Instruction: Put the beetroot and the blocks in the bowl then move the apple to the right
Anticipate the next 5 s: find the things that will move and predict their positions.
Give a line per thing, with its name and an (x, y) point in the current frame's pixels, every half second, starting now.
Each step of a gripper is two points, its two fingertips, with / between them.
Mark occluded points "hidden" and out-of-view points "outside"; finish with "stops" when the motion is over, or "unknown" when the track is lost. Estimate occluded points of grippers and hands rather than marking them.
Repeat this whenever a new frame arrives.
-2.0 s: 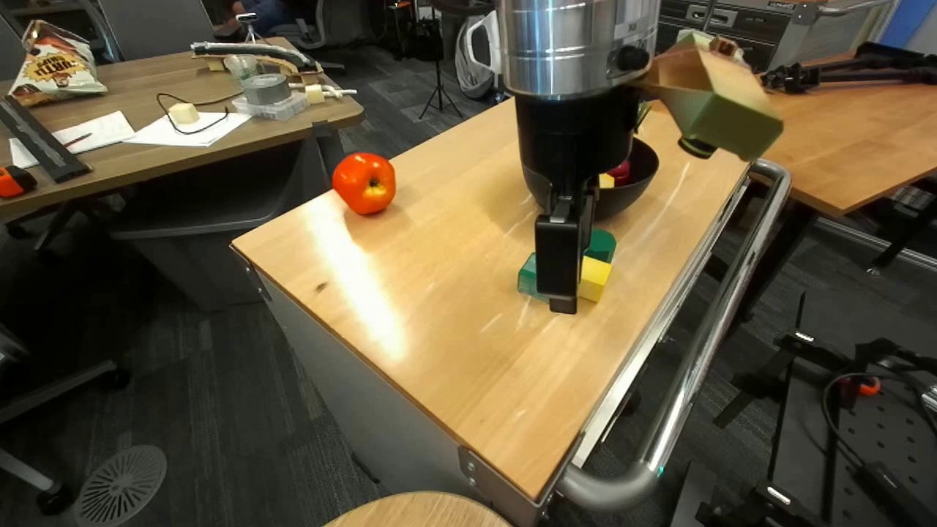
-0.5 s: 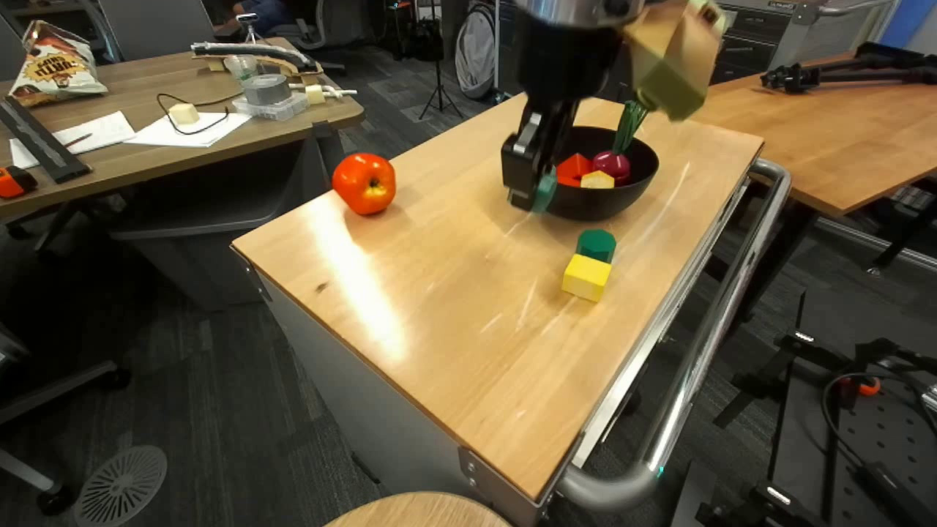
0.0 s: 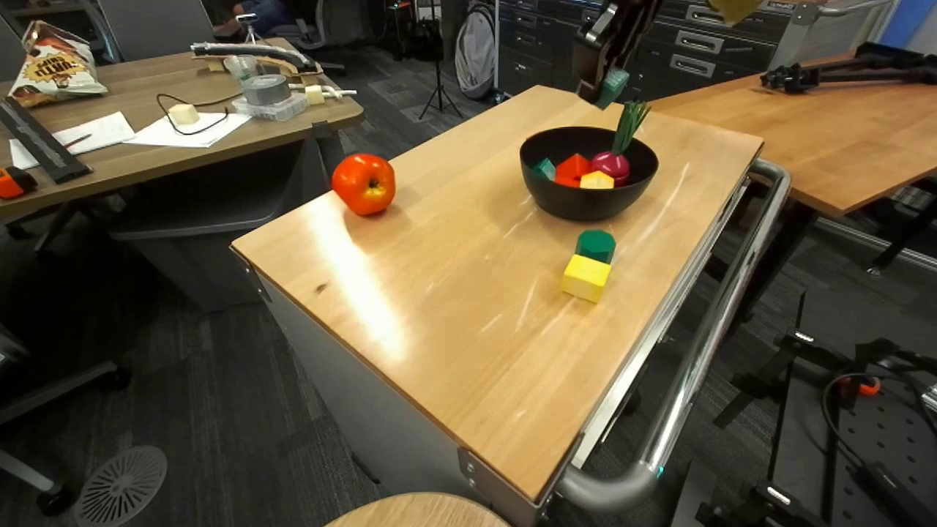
green cube block: (605, 86) (603, 154) (601, 167) (618, 180) hidden hidden hidden hidden hidden hidden hidden
yellow block: (587, 278) (587, 278) (587, 278) (587, 278) (587, 278) (587, 278) (587, 278) (587, 277) (588, 273) (584, 265) (582, 186)
gripper: (605, 76)/(586, 97) (605, 156)/(586, 176) (597, 113)/(554, 151) (610, 103)/(575, 145) (651, 180)/(625, 238) (642, 199)/(617, 259) (624, 215)/(601, 272) (614, 226)/(590, 279) (609, 237)/(586, 289) (605, 250)/(586, 292) (589, 178)/(570, 222)

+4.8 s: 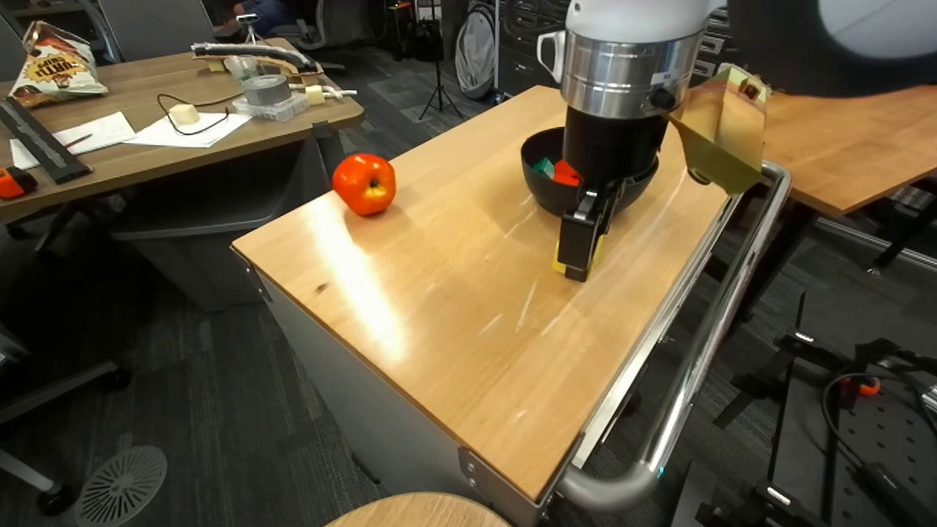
yellow block: (577, 255) (589, 82) (587, 121) (583, 176) stops
gripper: (595, 235)/(577, 277) (612, 61)/(590, 106) (608, 113)/(596, 154) (636, 159)/(648, 202) (723, 111)/(760, 151) (772, 14)/(820, 61) outside/(787, 48) outside/(578, 22) outside/(517, 72) (508, 42)/(522, 108) (466, 61)/(462, 118)

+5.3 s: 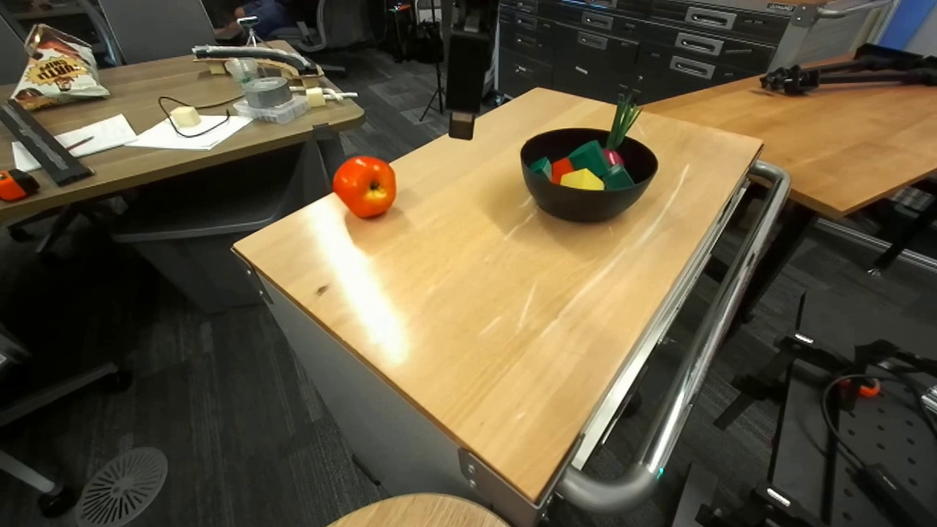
red apple: (365, 183) (365, 183) (365, 183) (365, 183) (365, 183) (365, 183) (365, 183) (373, 180) (382, 172) (402, 140) (450, 67)
gripper: (467, 75)/(460, 132) (452, 98)/(413, 144) (447, 111)/(405, 155) (440, 131)/(381, 162) (393, 139)/(329, 167) (374, 136)/(315, 169) (379, 137)/(324, 172) (396, 148)/(344, 184) (409, 165)/(364, 195) (410, 128)/(368, 158) outside/(401, 12)

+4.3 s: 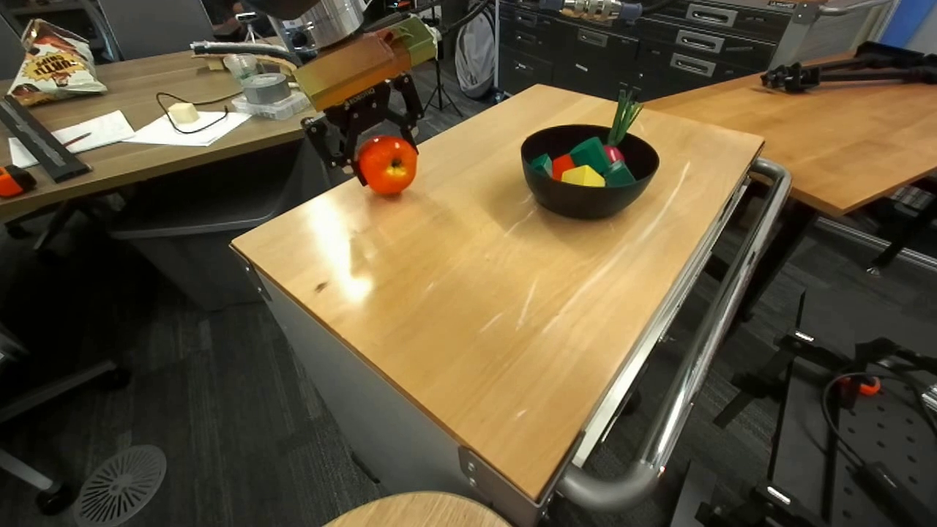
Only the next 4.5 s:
red apple: (387, 164) (434, 92) (482, 19) (568, 18) (635, 74) (678, 110) (686, 128) (686, 133) stops
gripper: (412, 156)/(367, 184) (421, 21)/(384, 61) outside (590, 11)/(543, 31) (662, 75)/(611, 89) (705, 112)/(651, 123) (711, 127)/(656, 136) (712, 137)/(656, 146) (713, 132)/(657, 141) (714, 126)/(649, 137)

